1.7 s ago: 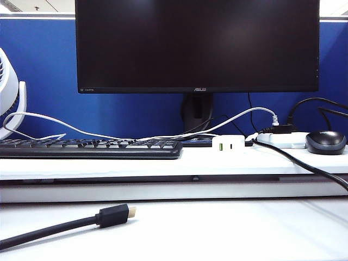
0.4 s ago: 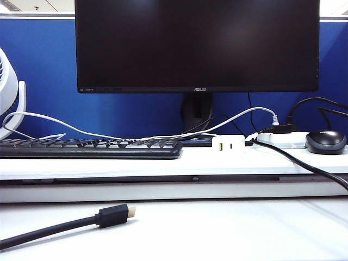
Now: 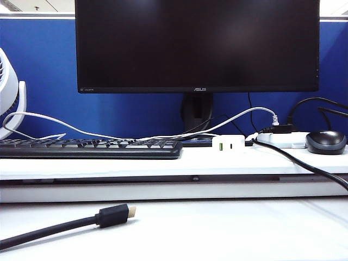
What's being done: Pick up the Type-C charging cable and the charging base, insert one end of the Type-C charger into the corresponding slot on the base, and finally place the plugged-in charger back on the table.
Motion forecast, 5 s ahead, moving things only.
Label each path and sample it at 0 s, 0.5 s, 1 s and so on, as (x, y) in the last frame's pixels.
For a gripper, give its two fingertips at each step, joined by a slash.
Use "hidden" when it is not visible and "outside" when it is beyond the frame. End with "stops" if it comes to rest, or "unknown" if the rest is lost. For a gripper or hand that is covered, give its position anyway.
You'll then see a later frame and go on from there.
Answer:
white Type-C charging cable: (87, 133) (87, 133) (87, 133) (87, 133) (87, 133) (87, 133) (87, 133) (87, 133) (87, 132) (89, 123) (93, 97)
robot's left gripper: outside outside (48, 13)/(48, 13) (107, 49)/(107, 49) (126, 88)/(126, 88) (143, 125)/(146, 125) (143, 121)/(163, 123) (136, 140)/(156, 143) (142, 147)/(150, 148) (143, 144)/(145, 144) (142, 84)/(144, 84)

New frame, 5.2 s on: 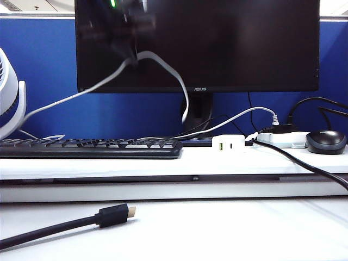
white Type-C charging cable: (94, 88) (93, 54) (71, 66) (52, 70) (50, 64) (48, 39) (50, 39) (52, 63) (53, 99) (58, 130) (59, 139)
robot's left gripper: (138, 61)/(140, 61) (127, 34)/(129, 34) (93, 75)/(94, 75) (63, 80)/(64, 80) (62, 80)/(64, 80) (72, 40)/(74, 40) (72, 32)/(73, 32) (78, 64)/(79, 64) (68, 100)/(74, 102) (68, 93)/(85, 98) (120, 70)/(131, 64)

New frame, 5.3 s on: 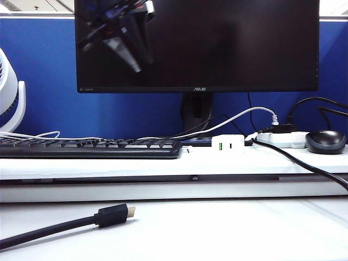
white Type-C charging cable: (59, 139) (59, 139) (59, 139) (59, 139) (59, 139) (62, 139) (66, 139) stops
robot's left gripper: (142, 73)/(154, 64) (171, 84)/(184, 75) (183, 118)/(197, 110) (190, 133)/(205, 127) (192, 151)/(208, 145) (192, 153)/(208, 148) (196, 152)/(197, 152) (210, 84)/(210, 84) (196, 118)/(222, 101) (195, 134)/(221, 122) (201, 146)/(229, 135)

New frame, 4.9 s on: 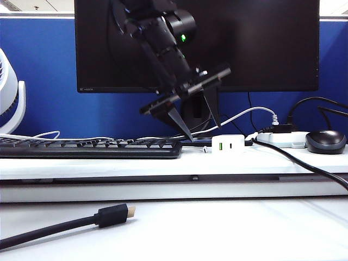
white charging base: (228, 144) (228, 144) (228, 144) (228, 144) (231, 144) (235, 145) (236, 145) (236, 145) (236, 145) (236, 145) (252, 146)
robot's left gripper: (200, 144)/(228, 132) (205, 150)/(232, 139) (205, 150)/(229, 140) (193, 153)/(218, 146) (209, 151)/(231, 145) (204, 153)/(226, 148) (211, 152)/(217, 150) (217, 150)/(218, 150) (220, 135)/(229, 132) (220, 136)/(228, 133) (213, 149)/(236, 143)
robot's right gripper: outside outside outside outside outside outside outside outside outside (311, 8)/(311, 8) (306, 8)/(306, 8)

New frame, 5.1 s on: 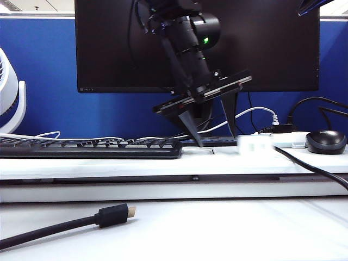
white Type-C charging cable: (75, 140) (75, 140) (75, 140) (79, 140) (82, 140) (89, 140) (100, 139) (121, 132) (133, 110) (137, 89) (143, 86)
robot's left gripper: (210, 151)/(242, 142) (207, 150)/(238, 143) (216, 157)/(235, 154) (225, 158)/(228, 157) (229, 158)/(230, 157) (239, 135)/(241, 134) (226, 95)/(228, 95) (229, 28)/(230, 26) outside outside outside
robot's right gripper: (305, 8)/(305, 8) (305, 8)/(305, 8) (305, 8)/(305, 8) (305, 8)/(305, 8) (305, 8)/(305, 8) (304, 7)/(304, 7) (302, 3)/(302, 3) outside outside outside outside

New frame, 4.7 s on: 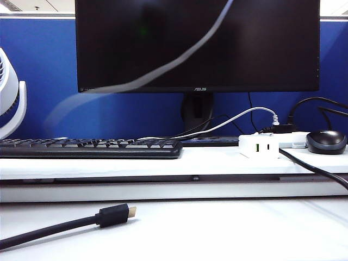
white Type-C charging cable: (139, 83) (146, 89) (143, 86) (158, 101) (163, 105) (163, 105) (163, 105) (171, 105) (176, 108) (180, 116) (160, 114)

